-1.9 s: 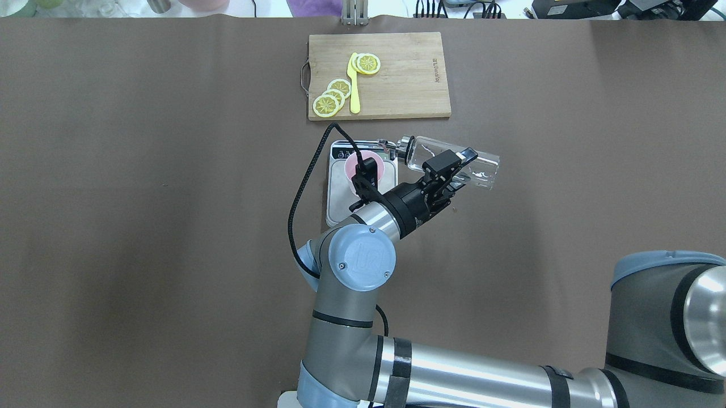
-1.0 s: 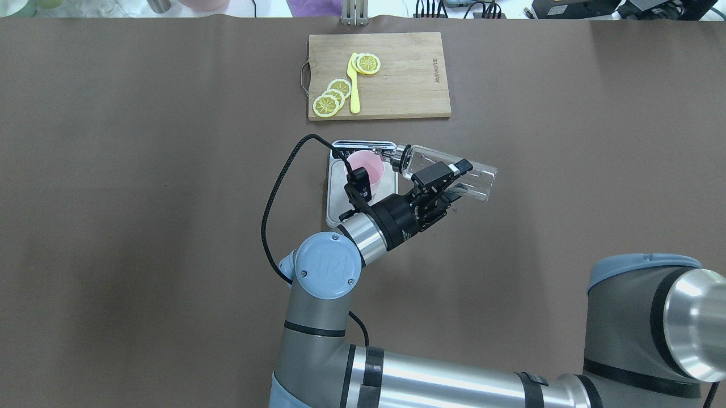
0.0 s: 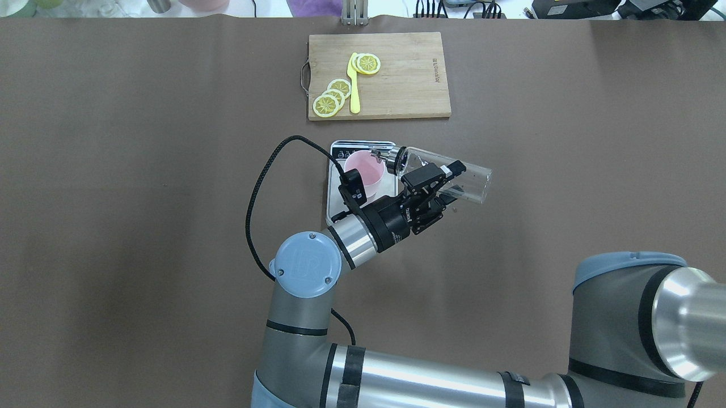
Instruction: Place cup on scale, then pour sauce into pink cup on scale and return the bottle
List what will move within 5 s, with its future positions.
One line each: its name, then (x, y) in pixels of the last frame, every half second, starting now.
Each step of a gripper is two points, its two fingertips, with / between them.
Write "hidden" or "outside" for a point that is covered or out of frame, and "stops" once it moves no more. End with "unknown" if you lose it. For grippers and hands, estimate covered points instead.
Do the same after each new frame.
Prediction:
clear glass sauce bottle with metal spout: (442, 173) (444, 175) (446, 176) (446, 180) (444, 185) (444, 188) (443, 188) (442, 188) (441, 187) (439, 182) (437, 175)
robot's right gripper: (461, 188)/(463, 166) (465, 190)/(466, 167) (469, 191)/(469, 169) (465, 194)/(465, 171) (463, 199)/(463, 178) (463, 203)/(463, 181) (463, 203)/(463, 182) (463, 203)/(463, 182) (461, 201)/(462, 180) (458, 198)/(460, 178) (453, 191)/(459, 171)

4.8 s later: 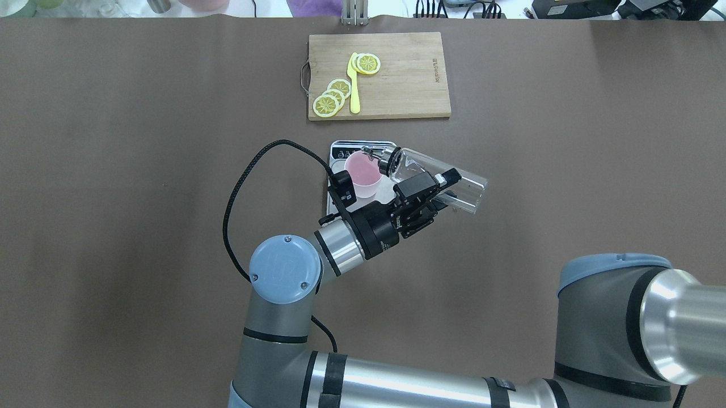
clear glass sauce bottle with metal spout: (437, 178) (439, 169) (457, 149) (477, 128) (499, 107) (510, 92) (514, 80) (526, 88) (541, 105) (555, 114) (574, 120)
robot's right gripper: (455, 194)/(459, 174) (454, 185)/(461, 165) (472, 165)/(484, 144) (497, 151)/(518, 128) (507, 128)/(535, 107) (505, 120)/(539, 101) (500, 112)/(536, 97) (515, 115)/(550, 105) (520, 126)/(550, 119) (530, 126)/(558, 121) (550, 131)/(577, 126)

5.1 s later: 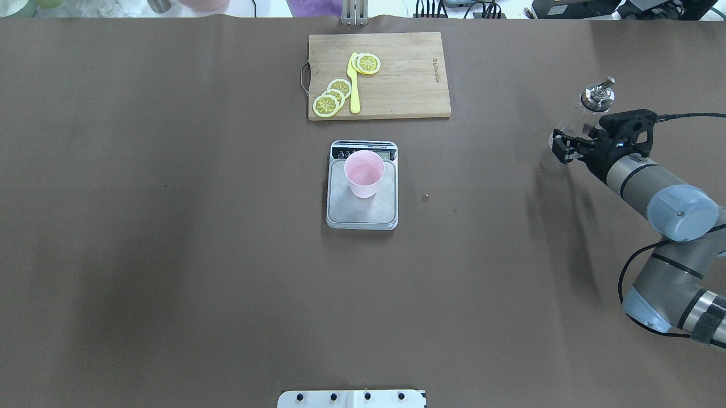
clear glass sauce bottle with metal spout: (579, 121) (589, 122) (591, 124) (592, 126) (593, 127) stops
robot's right gripper: (554, 132)/(581, 127) (564, 132)/(592, 128) (569, 133)/(597, 130) (569, 136)/(597, 133) (570, 138)/(597, 135) (569, 139)/(596, 136) (569, 138)/(598, 136) (565, 141)/(604, 138) (566, 142)/(605, 139) (576, 152)/(614, 150) (593, 168)/(631, 166)

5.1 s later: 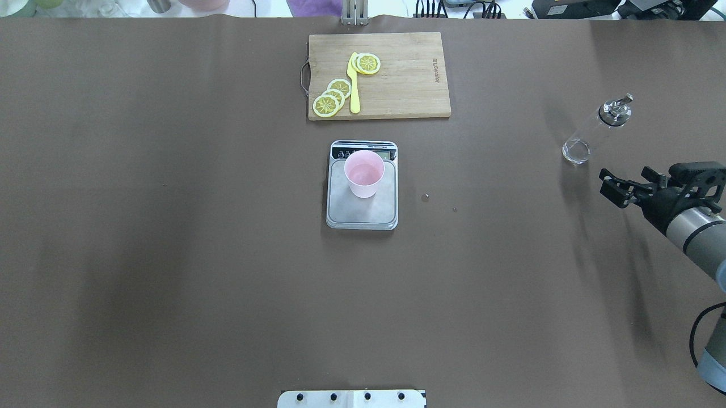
robot's right gripper: (600, 171)/(639, 169) (624, 185)/(663, 182) (695, 177)/outside outside outside outside outside outside outside outside outside

